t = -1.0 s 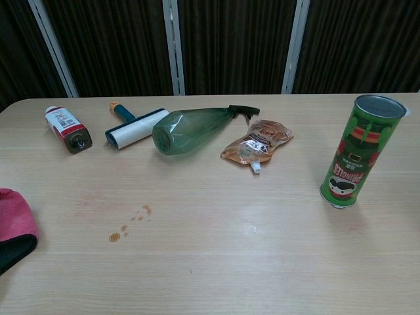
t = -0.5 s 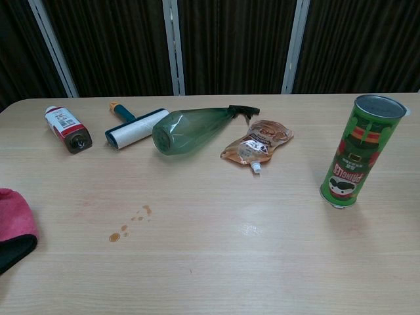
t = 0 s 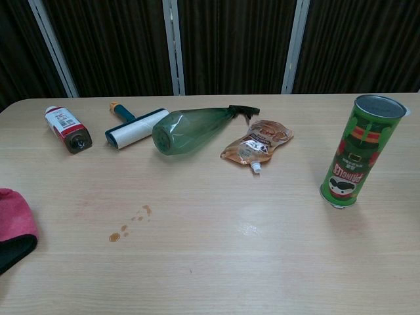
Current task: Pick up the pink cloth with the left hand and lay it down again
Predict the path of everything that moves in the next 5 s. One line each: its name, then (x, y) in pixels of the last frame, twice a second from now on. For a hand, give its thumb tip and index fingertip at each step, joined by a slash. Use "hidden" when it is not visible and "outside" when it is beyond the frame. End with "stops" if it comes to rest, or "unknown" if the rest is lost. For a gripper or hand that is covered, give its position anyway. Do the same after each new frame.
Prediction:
pink cloth with dark trim: (9, 226) (9, 226) (9, 226) (10, 230) (40, 212) (110, 181) (176, 226) (130, 219) (66, 196) (129, 240) (143, 244)
left robot hand: outside outside outside (0, 223)/(2, 196) (31, 208)/(34, 183) (105, 176)/(109, 150) (168, 222)/(175, 195) (121, 217)/(127, 193) (59, 191)/(64, 169) (121, 238)/(130, 211) (131, 242)/(140, 216)

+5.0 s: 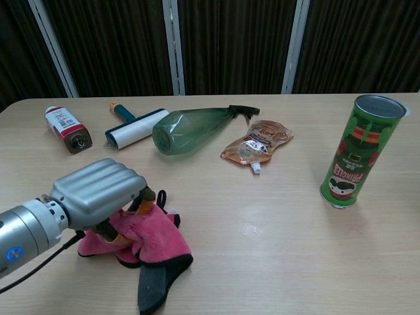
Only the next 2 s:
pink cloth with dark trim: (143, 244) (60, 186) (70, 146) (78, 154) (85, 168)
left robot hand: (131, 242)/(140, 216) (56, 182)/(63, 159) (64, 137)/(69, 112) (58, 130)/(75, 88) (45, 130)/(66, 70)

